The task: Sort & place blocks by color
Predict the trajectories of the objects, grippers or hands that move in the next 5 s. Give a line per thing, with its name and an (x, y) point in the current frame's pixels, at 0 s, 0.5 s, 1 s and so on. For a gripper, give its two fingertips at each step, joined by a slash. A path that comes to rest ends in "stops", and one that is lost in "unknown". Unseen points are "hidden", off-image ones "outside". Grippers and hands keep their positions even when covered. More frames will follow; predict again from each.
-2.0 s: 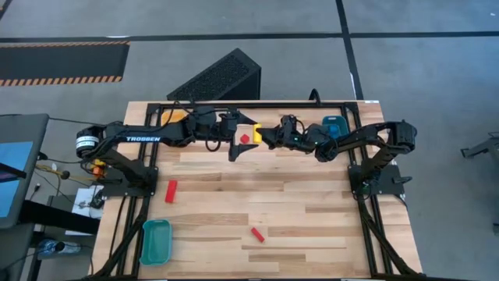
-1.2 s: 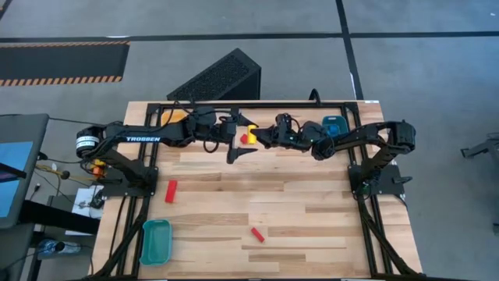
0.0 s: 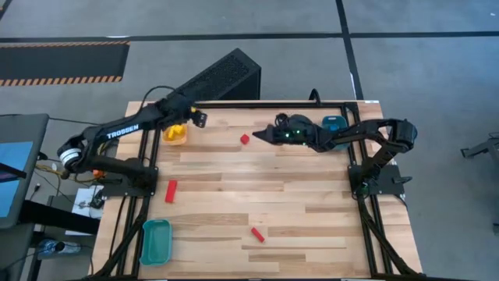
yellow block: (189, 113) (184, 120) (180, 127) (181, 128) (182, 128) (178, 126) (178, 126) (178, 126) hidden hidden hidden
robot's left gripper: (191, 108)/(202, 113) (172, 122)/(185, 120) (173, 124)/(189, 123) (176, 124)/(192, 123) (179, 123)/(195, 123) (185, 110)/(200, 113) (189, 105)/(203, 109) (207, 110)/(216, 123) (225, 119)/(231, 133) (227, 117)/(232, 133) (242, 125)/(242, 140)
robot's right gripper: (252, 133)/(255, 135) (254, 147)/(258, 147) (252, 141)/(258, 137) (245, 145)/(250, 139) (244, 146)/(250, 140) (240, 140)/(243, 137) (244, 141)/(244, 141) (241, 140)/(241, 140) (255, 116)/(256, 116) (260, 139)/(260, 139) (279, 131)/(280, 131)

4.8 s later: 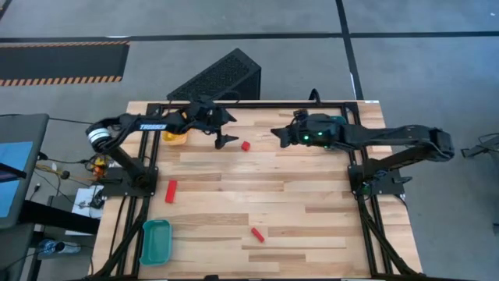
red cube: (246, 146) (246, 146) (246, 146) (246, 146) (245, 138) (244, 127) (228, 130) (203, 146) (191, 151) (184, 167) (172, 195)
robot's left gripper: (236, 121)/(237, 138) (241, 132)/(237, 148) (248, 132)/(245, 148) (248, 138)/(245, 148) (247, 141)/(245, 147) (243, 129)/(243, 134) (231, 114)/(233, 118) (198, 148)/(202, 150) (189, 147)/(192, 151) (183, 162)/(186, 166) (173, 195)/(175, 199)
robot's right gripper: (270, 131)/(270, 131) (288, 127)/(289, 127) (279, 125)/(279, 124) (278, 128)/(279, 127) (277, 131)/(277, 131) (295, 142)/(295, 141) (276, 153)/(276, 153) (264, 168)/(264, 168) (257, 174)/(257, 174) (257, 171)/(257, 171) (262, 180)/(262, 180)

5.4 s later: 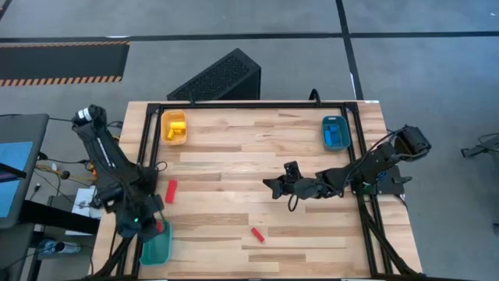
red cube: (158, 227) (157, 232) (155, 237) stops
long red block: (171, 191) (171, 191) (171, 191) hidden hidden hidden (180, 192) (198, 191) (222, 185) (236, 181) hidden
robot's left gripper: (157, 225)/(159, 229) (152, 232)/(154, 238) (152, 231)/(155, 240) (159, 199)/(167, 204) (164, 184)/(175, 187) (168, 186)/(178, 190) (175, 190)/(183, 193) (195, 190)/(197, 191) (231, 183)/(232, 184) (244, 176)/(245, 177) (229, 184)/(230, 186)
robot's right gripper: (262, 180)/(263, 180) (262, 183)/(262, 183) (272, 203)/(273, 203) (282, 200)/(283, 200) (282, 189)/(286, 187) (277, 178)/(283, 175) (278, 178)/(283, 173) (278, 170)/(282, 167) (273, 182)/(276, 179) (273, 190)/(275, 187) (272, 187)/(275, 185)

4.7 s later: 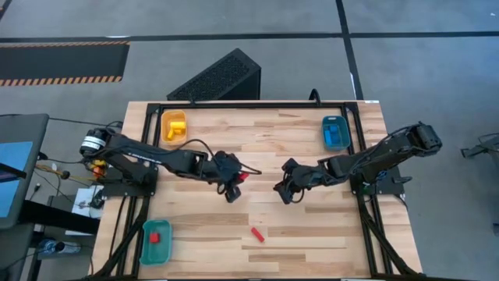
long red block: (238, 181) hidden (177, 224) (161, 233) (162, 237) stops
short red block: (257, 235) (257, 235) (257, 235) (257, 235) hidden (257, 235) (242, 234) (227, 232) (223, 231) (223, 229) (212, 231)
robot's left gripper: (243, 177)/(244, 179) (218, 190)/(219, 192) (178, 221)/(179, 223) (163, 228)/(165, 232) (162, 231)/(166, 241) (165, 226)/(168, 237) (173, 225)/(177, 235) (203, 223)/(204, 235) (217, 222)/(214, 235) (223, 223)/(221, 232) (216, 222)/(216, 224)
robot's right gripper: (273, 190)/(275, 187) (272, 183)/(275, 182) (274, 188)/(276, 187) (272, 193)/(274, 193) (250, 230)/(254, 227) (253, 244)/(261, 236) (257, 240)/(260, 237) (228, 243)/(229, 241) (225, 239)/(225, 237) (222, 236)/(223, 233) (220, 231)/(222, 226)

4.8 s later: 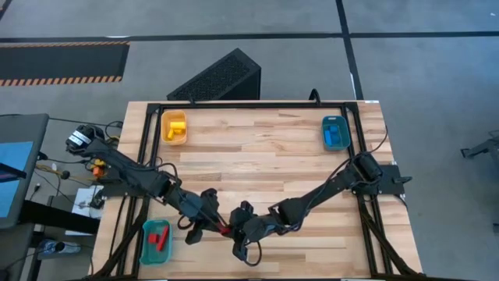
short red block: (223, 229) (196, 235) (169, 240) (156, 246) stops
robot's left gripper: (221, 227)/(221, 229) (187, 217)/(187, 219) (157, 238)/(157, 240) (158, 240)/(158, 243) (150, 244)/(150, 249) (185, 216)/(184, 221) (187, 169)/(187, 173) (200, 140)/(200, 140) (192, 133)/(192, 133) (191, 145)/(191, 145) (186, 146)/(186, 146)
robot's right gripper: (222, 235)/(222, 232) (223, 224)/(227, 217) (225, 223)/(229, 217) (225, 219)/(229, 214) (224, 217)/(228, 213) (208, 207)/(212, 203) (217, 184)/(219, 178) (259, 137)/(260, 135) (297, 147)/(297, 146) (310, 157)/(310, 156) (318, 160)/(318, 160)

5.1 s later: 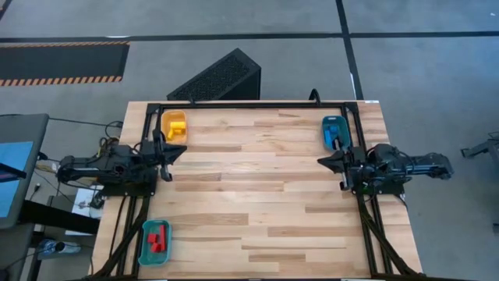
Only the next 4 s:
robot's left gripper: (187, 147)/(187, 147) (194, 154)/(194, 154) (195, 158)/(195, 158) (197, 166)/(197, 166) stops
robot's right gripper: (318, 161)/(318, 161) (314, 166)/(314, 165) (312, 166)/(312, 166) stops

